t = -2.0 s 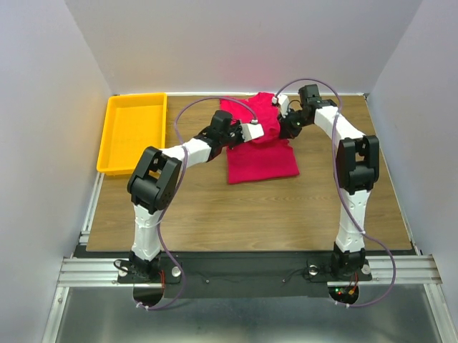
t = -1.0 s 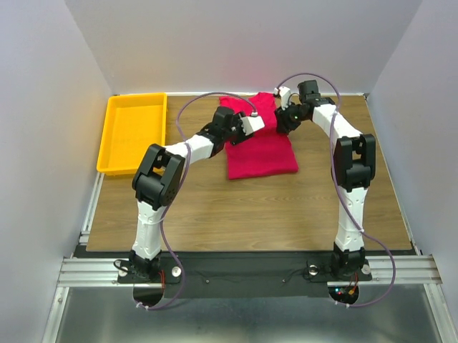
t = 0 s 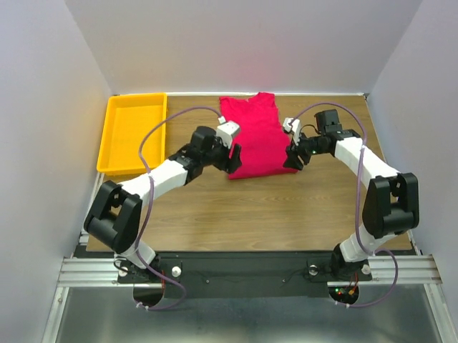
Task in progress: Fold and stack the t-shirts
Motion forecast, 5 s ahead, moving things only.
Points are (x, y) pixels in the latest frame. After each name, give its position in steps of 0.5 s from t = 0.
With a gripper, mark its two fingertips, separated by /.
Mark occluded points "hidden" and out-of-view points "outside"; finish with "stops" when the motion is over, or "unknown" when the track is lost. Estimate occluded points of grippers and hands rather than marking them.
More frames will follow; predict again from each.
red t-shirt: (258, 137) (258, 137) (258, 137) (258, 137) (258, 137) (258, 137) (258, 137) (257, 154) (257, 165) (257, 173) (257, 173)
robot's left gripper: (229, 155)/(241, 163) (243, 168)/(253, 171) (241, 173)/(251, 175) (233, 166)/(244, 168) (216, 161)/(231, 163) (226, 181)/(238, 179) (233, 177)/(237, 177) (236, 198)/(237, 198) (234, 216)/(241, 215) (231, 199)/(242, 205) (253, 219)/(257, 236)
robot's right gripper: (282, 165)/(286, 155) (279, 168)/(280, 166) (279, 171)/(280, 170) (280, 163)/(284, 157) (304, 154)/(313, 151) (294, 171)/(301, 171) (294, 172)/(295, 172) (301, 183)/(301, 183) (309, 199)/(312, 197) (311, 195)/(312, 182) (305, 209)/(300, 195)

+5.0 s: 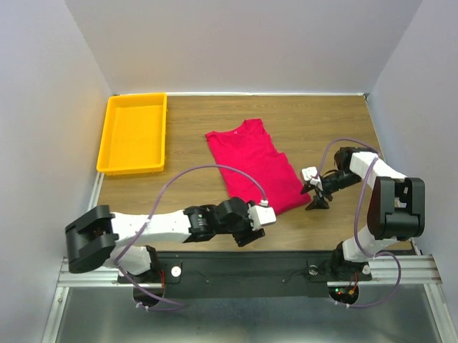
red t-shirt: (257, 173) (257, 173) (257, 173) (255, 173) (254, 172) (254, 169) (254, 164) (252, 160) (250, 157) (248, 155) (247, 154)
robot's left gripper: (253, 219)/(257, 236) (256, 215)/(262, 229) (251, 217)/(256, 227) (250, 220)/(256, 228) (252, 224)/(252, 224) (253, 216)/(253, 216) (239, 183)/(239, 183) (227, 159)/(227, 159) (219, 153)/(219, 153) (215, 146)/(215, 146) (212, 142)/(212, 142)
robot's right gripper: (305, 209)/(300, 195) (304, 207)/(300, 193) (305, 206)/(300, 193) (302, 206)/(300, 198) (301, 198)/(301, 198) (304, 185)/(304, 185) (296, 150)/(296, 150) (285, 134)/(285, 134) (274, 129)/(274, 129) (270, 125)/(270, 125) (266, 122)/(266, 122)

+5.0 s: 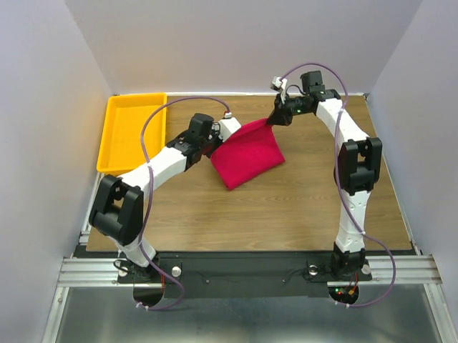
robot's left gripper: (212, 142)/(212, 142) (212, 142)/(212, 142) (208, 138)/(213, 144) (197, 121)/(211, 128) (225, 155)/(236, 157) (231, 169)/(240, 169) (229, 167)/(239, 167) (217, 136)/(228, 137) (216, 144)/(226, 143) (191, 111)/(209, 113) (156, 144)/(180, 143)
robot's right gripper: (266, 122)/(266, 122) (264, 123)/(264, 123) (262, 125)/(264, 121) (263, 112)/(267, 110) (245, 131)/(247, 131) (249, 130)/(251, 131) (260, 124)/(263, 124) (266, 129)/(269, 128) (265, 159)/(266, 158) (267, 142)/(278, 136) (268, 149)/(280, 147)

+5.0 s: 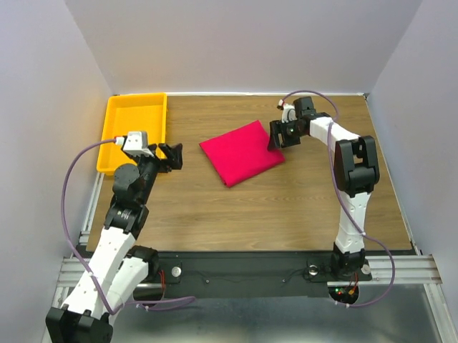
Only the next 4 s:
red t-shirt: (242, 154) (242, 154) (253, 151) (294, 144) (333, 136) stops
robot's left gripper: (156, 144)/(180, 143) (167, 157)/(188, 156) (168, 158)/(188, 157) (172, 159)/(192, 159) (176, 159)/(195, 160) (175, 159)/(194, 160) (168, 149)/(190, 149) (146, 156)/(171, 152) (144, 157)/(169, 152)
robot's right gripper: (268, 149)/(280, 147) (265, 154)/(272, 154) (283, 154)/(283, 154) (338, 151)/(338, 151) (358, 142)/(363, 143) (366, 138)/(379, 136) (361, 138)/(385, 135) (366, 149)/(393, 155) (374, 149)/(401, 158)

